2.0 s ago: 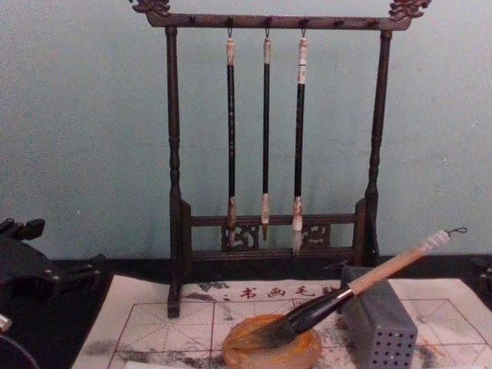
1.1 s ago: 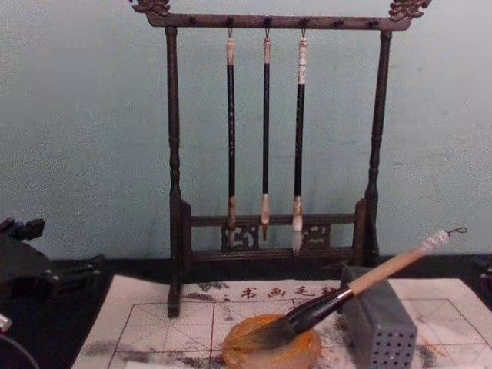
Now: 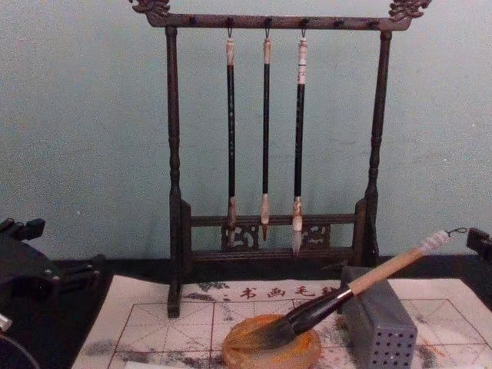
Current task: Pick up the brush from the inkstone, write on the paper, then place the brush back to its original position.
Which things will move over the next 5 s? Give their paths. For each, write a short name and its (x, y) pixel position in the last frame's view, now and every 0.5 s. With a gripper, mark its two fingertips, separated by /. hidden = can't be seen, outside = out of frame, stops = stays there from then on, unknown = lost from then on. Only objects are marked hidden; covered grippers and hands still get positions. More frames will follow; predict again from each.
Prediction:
right gripper: (470, 237)/(489, 283) (447, 238)/(465, 283) (427, 234)/(444, 278) (409, 231)/(424, 274) (398, 228)/(412, 270) (396, 225)/(409, 268) (396, 225)/(408, 268) (396, 225)/(408, 268) (396, 225)/(408, 268) (400, 234)/(408, 261) (404, 241)/(411, 255)

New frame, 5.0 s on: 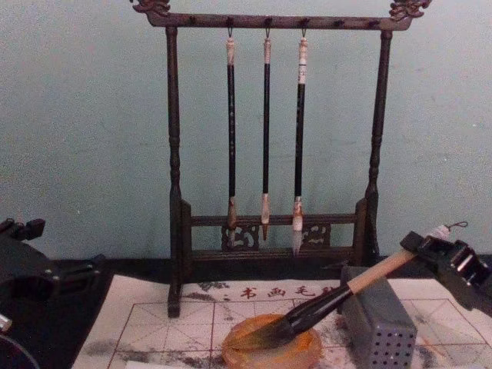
large calligraphy brush with wooden handle: (337, 294) (336, 283) (336, 269) (337, 252) (341, 258) (356, 285) (382, 321) (401, 352) (392, 362) (381, 366) (378, 367)
right gripper: (404, 241)/(411, 255) (407, 232)/(413, 246) (410, 219)/(416, 233) (415, 195)/(421, 211) (419, 190)/(426, 205) (432, 202)/(437, 217) (450, 223)/(454, 237) (463, 241)/(466, 254) (453, 249)/(456, 261) (436, 257)/(441, 268) (432, 260)/(437, 270)

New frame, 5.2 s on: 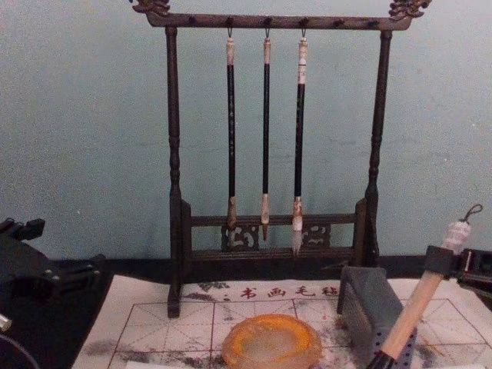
large calligraphy brush with wooden handle: (377, 367) (385, 367) (397, 365) (407, 359) (414, 348) (417, 326) (410, 311) (390, 291) (371, 283) (357, 284) (344, 284)
right gripper: (431, 260)/(437, 271) (435, 264)/(440, 274) (452, 261)/(456, 272) (466, 254)/(470, 266) (477, 242)/(481, 256) (484, 224)/(487, 237) (480, 214)/(484, 228) (463, 206)/(467, 220) (443, 208)/(448, 222) (424, 216)/(430, 230) (406, 224)/(412, 238)

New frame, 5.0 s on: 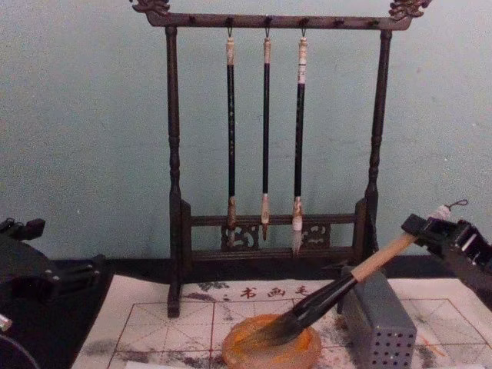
large calligraphy brush with wooden handle: (344, 284) (342, 287) (340, 291) stops
right gripper: (406, 224)/(412, 238) (404, 228)/(410, 243) (403, 238)/(409, 251) (407, 242)/(413, 256) (406, 242)/(412, 256) (405, 242)/(411, 257) (399, 234)/(409, 262) (396, 228)/(409, 267) (398, 221)/(411, 266) (445, 227)/(417, 268) (490, 239)/(424, 273)

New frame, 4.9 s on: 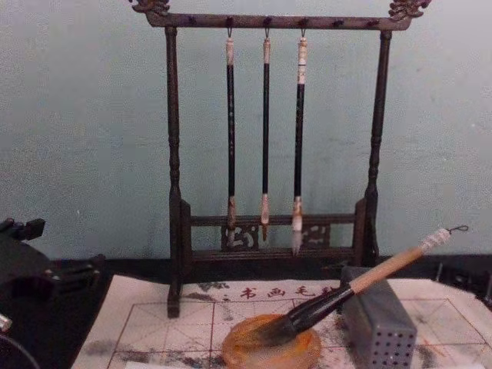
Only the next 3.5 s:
right gripper: (490, 234)/(422, 270) (490, 261)/(430, 285) stops

